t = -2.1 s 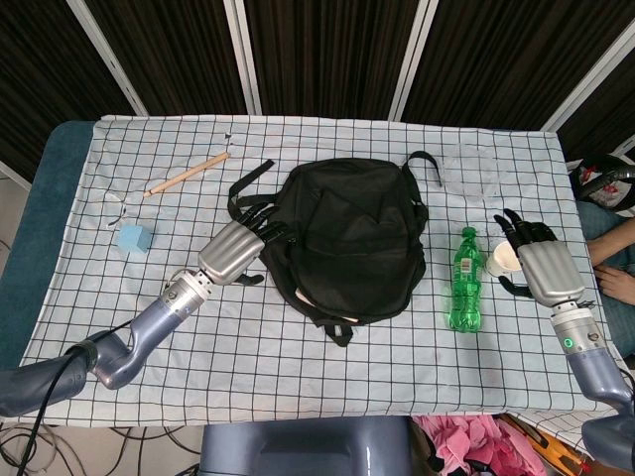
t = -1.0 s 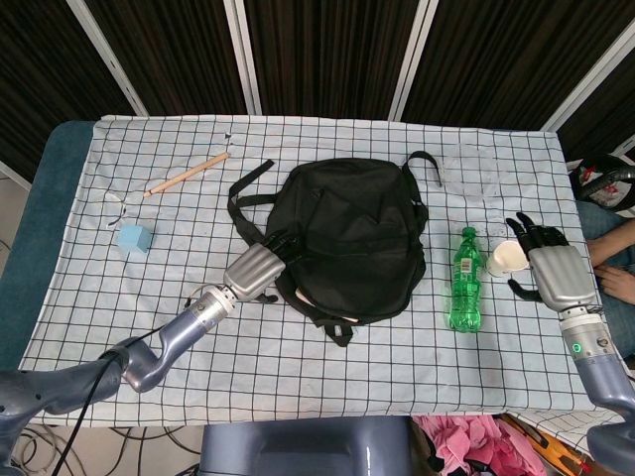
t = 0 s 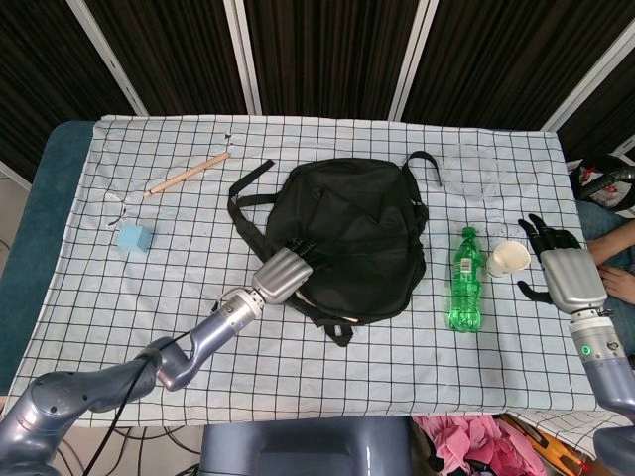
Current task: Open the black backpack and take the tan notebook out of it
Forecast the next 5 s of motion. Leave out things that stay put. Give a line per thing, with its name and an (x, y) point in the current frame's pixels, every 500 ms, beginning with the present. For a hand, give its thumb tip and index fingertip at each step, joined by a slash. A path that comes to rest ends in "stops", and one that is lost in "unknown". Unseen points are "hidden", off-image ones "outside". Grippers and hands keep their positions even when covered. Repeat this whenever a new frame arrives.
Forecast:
left robot hand: (303, 297)/(329, 263) (314, 292)/(335, 263) (318, 284)/(334, 255) (313, 264)/(325, 237) (300, 236)/(307, 210) (289, 224)/(293, 200) (281, 220)/(285, 197) stops
right robot hand: (518, 282)/(519, 220) (521, 282)/(521, 220) (520, 284)/(520, 222) (510, 296)/(506, 232) (500, 312)/(489, 249) (471, 321)/(454, 264) (425, 327)/(402, 280) (378, 327)/(350, 291) (357, 322)/(334, 284) (345, 319)/(321, 289) (344, 312)/(323, 283)

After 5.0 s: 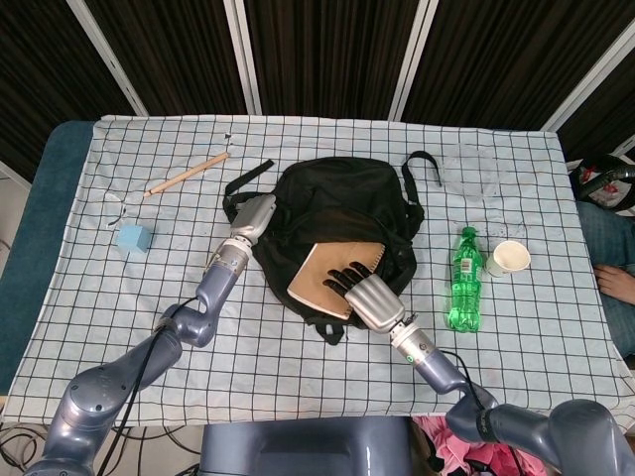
tan spiral notebook: (337, 275) (335, 273) (335, 270) (333, 270) (336, 271) (348, 278) (354, 285) (351, 285) (351, 283) (359, 274) (437, 234)
left robot hand: (284, 222)/(288, 199) (284, 222)/(288, 198) (284, 221)/(289, 198) (283, 222)/(287, 198) (283, 225)/(288, 202) (284, 229)/(290, 206) (289, 234)/(295, 210) (290, 236)/(297, 212) (291, 238)/(298, 215) (294, 244)/(302, 221) (300, 257)/(311, 235)
right robot hand: (344, 312)/(323, 283) (342, 305)/(322, 283) (340, 298)/(332, 293) (344, 296)/(335, 289) (359, 295)/(349, 282) (375, 300)/(364, 290) (381, 308)/(368, 298) (376, 308)/(365, 297) (376, 299)/(372, 285) (385, 275)/(393, 252) (475, 241)/(483, 222)

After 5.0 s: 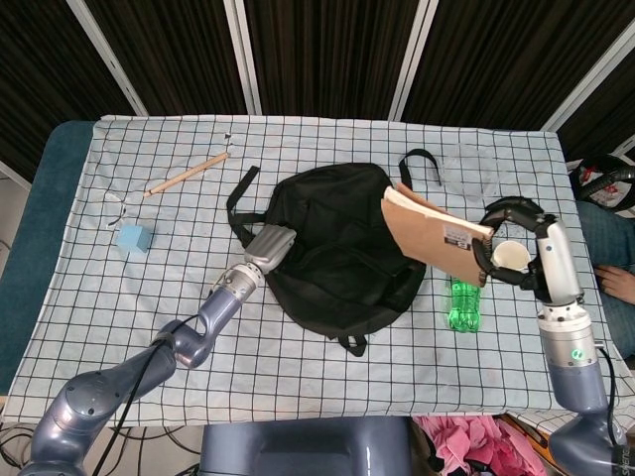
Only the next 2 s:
tan spiral notebook: (437, 234) (472, 215) (466, 205) (407, 219) (376, 256)
left robot hand: (300, 257)/(311, 235) (293, 276)/(311, 240) (256, 287)/(283, 228) (209, 265)/(230, 197) (197, 254)/(213, 185)
right robot hand: (475, 241)/(483, 222) (505, 215)/(514, 200) (484, 202)/(493, 188) (415, 223)/(421, 208) (369, 281)/(360, 240)

